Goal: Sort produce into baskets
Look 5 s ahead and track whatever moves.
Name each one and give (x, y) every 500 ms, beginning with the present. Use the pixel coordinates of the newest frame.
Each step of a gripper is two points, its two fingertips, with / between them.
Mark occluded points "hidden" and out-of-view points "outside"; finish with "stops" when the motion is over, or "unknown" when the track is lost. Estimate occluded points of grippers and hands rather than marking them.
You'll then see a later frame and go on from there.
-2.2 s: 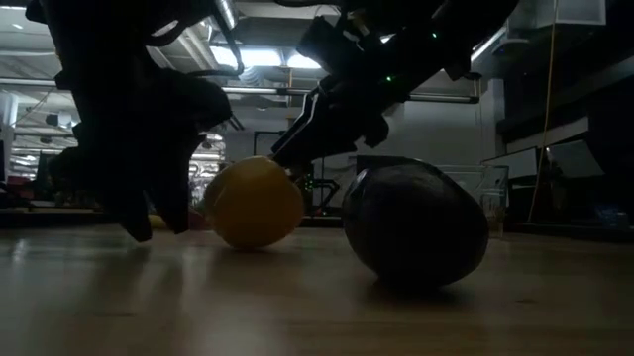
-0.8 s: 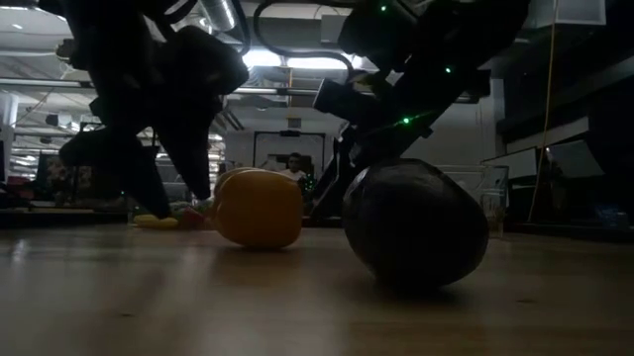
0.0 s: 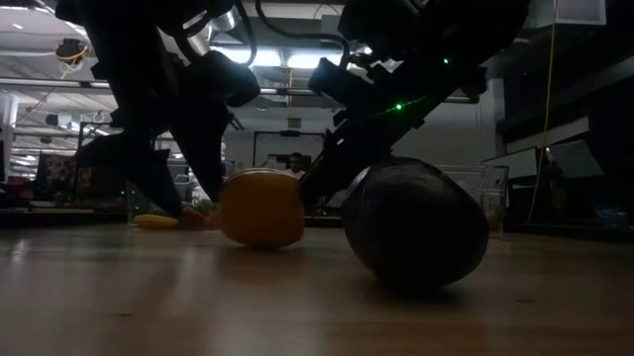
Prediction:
robot's left gripper: (181, 216)/(217, 202) (171, 219)/(207, 206) (164, 234)/(204, 222) (165, 244)/(207, 231) (186, 189)/(218, 165) (218, 162)/(246, 130) (253, 143)/(275, 111) (296, 97)/(312, 58) (299, 98)/(313, 62) (283, 118)/(294, 90) (268, 143)/(297, 102)
robot's right gripper: (298, 199)/(304, 188) (281, 178)/(290, 172) (270, 161)/(278, 161) (268, 158)/(277, 158) (321, 113)/(319, 117) (381, 100)/(369, 105) (428, 125)/(408, 141) (481, 92)/(430, 128) (469, 106)/(424, 135) stops

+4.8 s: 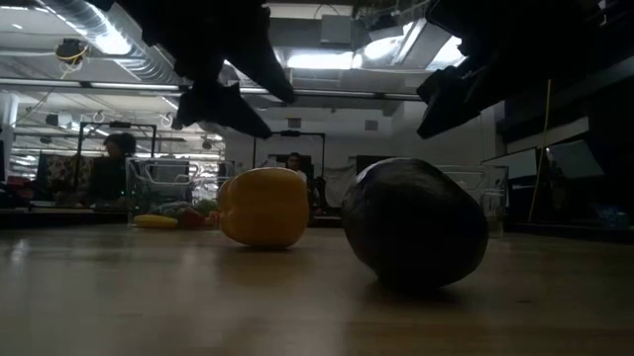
yellow bell pepper: (263, 208) (263, 208) (263, 208) (263, 208) (262, 208) (264, 205) (270, 189) (280, 129) (250, 123) (234, 155) (225, 168)
robot's left gripper: (270, 135)/(291, 103) (261, 149)/(296, 105) (249, 170)/(283, 139) (253, 192)/(283, 172) (252, 210)/(281, 196) (252, 210)/(280, 196) (256, 202)/(291, 181) (269, 126)/(299, 103) (237, 115)/(267, 108) (222, 155)/(252, 154) (209, 165)/(240, 167)
robot's right gripper: (468, 106)/(424, 135) (468, 106)/(424, 135) (468, 106)/(424, 135) (468, 106)/(424, 135) (468, 106)/(424, 135) (468, 106)/(424, 135) (468, 106)/(424, 135) (468, 106)/(424, 135) (468, 106)/(423, 135) (447, 111)/(412, 134) (447, 111)/(412, 134)

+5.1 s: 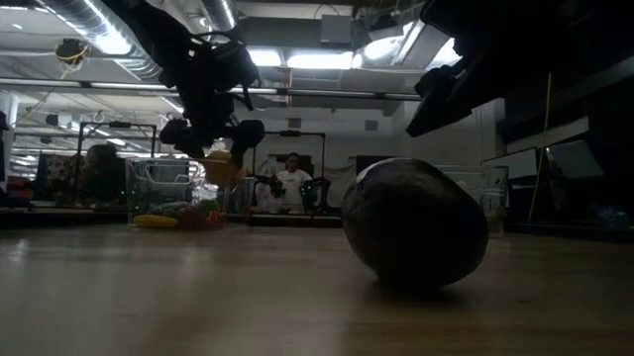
yellow bell pepper: (224, 169) (222, 182) (224, 184) (225, 186) (227, 187) (234, 195) (236, 204) stops
robot's left gripper: (208, 165)/(239, 167) (208, 182)/(240, 183) (209, 182)/(241, 183) (210, 184)/(242, 184) (211, 185)/(243, 185) (216, 189)/(251, 190) (216, 189)/(251, 190) (219, 184)/(252, 187) (236, 136)/(267, 130) (252, 98)/(278, 78) (256, 74)/(278, 35)
robot's right gripper: (447, 111)/(412, 134) (448, 111)/(412, 134) (448, 111)/(412, 134) (427, 112)/(399, 129) (421, 107)/(392, 120) (422, 109)/(393, 121) (423, 110)/(393, 122) (423, 110)/(393, 122) (426, 108)/(394, 122) (427, 107)/(395, 121) (451, 13)/(402, 67)

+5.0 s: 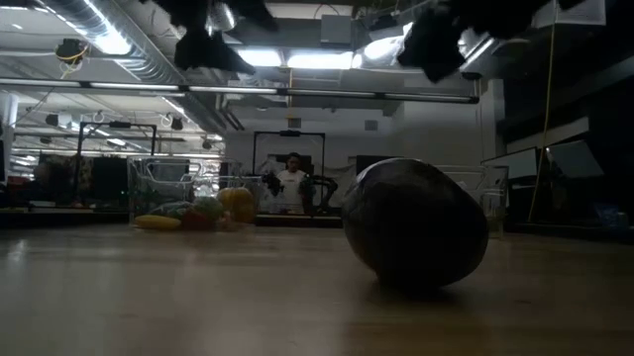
dark purple eggplant: (415, 223) (415, 223) (415, 223) (413, 223) (411, 223) (408, 222) (409, 222) (414, 134) (348, 71) (259, 126) (230, 148)
robot's left gripper: (256, 74)/(278, 35) (300, 44)/outside (317, 162)/(383, 50) (320, 246)/(403, 135) (366, 271)/(462, 155) (363, 273)/(445, 181) (372, 263)/(440, 187) (394, 163)/(437, 103) (339, 84)/(365, 55) (251, 125)/(275, 123) (200, 161)/(225, 166)
robot's right gripper: (451, 13)/(402, 67) (507, 10)/(431, 66) (515, 152)/(430, 167) (464, 184)/(409, 182) (437, 170)/(395, 169) (439, 170)/(396, 170) (463, 125)/(415, 133) outside/(443, 9) outside (459, 39)/(448, 53) (446, 103)/(437, 113)

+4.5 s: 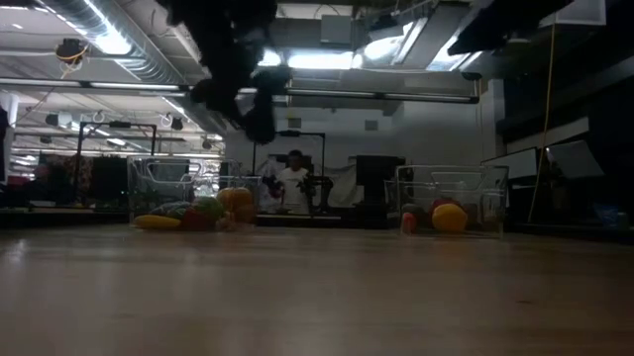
dark purple eggplant: (259, 126) (230, 148) (202, 171) stops
robot's left gripper: (251, 125)/(275, 123) (200, 161)/(225, 166) (189, 170)/(216, 174) stops
robot's right gripper: (459, 39)/(448, 53) (446, 103)/(437, 113) (450, 116)/(441, 126) (456, 150)/(452, 153) (465, 159)/(464, 160) (469, 150)/(469, 150) (472, 123)/(472, 124) (481, 100)/(481, 101) (483, 121)/(483, 122) stops

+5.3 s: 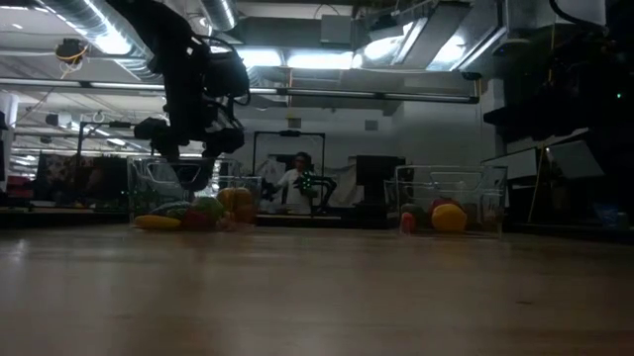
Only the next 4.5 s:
dark purple eggplant: (193, 174) (201, 188) stops
robot's left gripper: (181, 172)/(208, 177) (195, 174)/(230, 176) (231, 140)/(263, 133) (252, 67)/(269, 48) (215, 75)/(223, 54) (189, 79)/(190, 67) (172, 41)/(171, 38) (172, 57)/(172, 57) (174, 95)/(174, 95) (171, 95)/(171, 95)

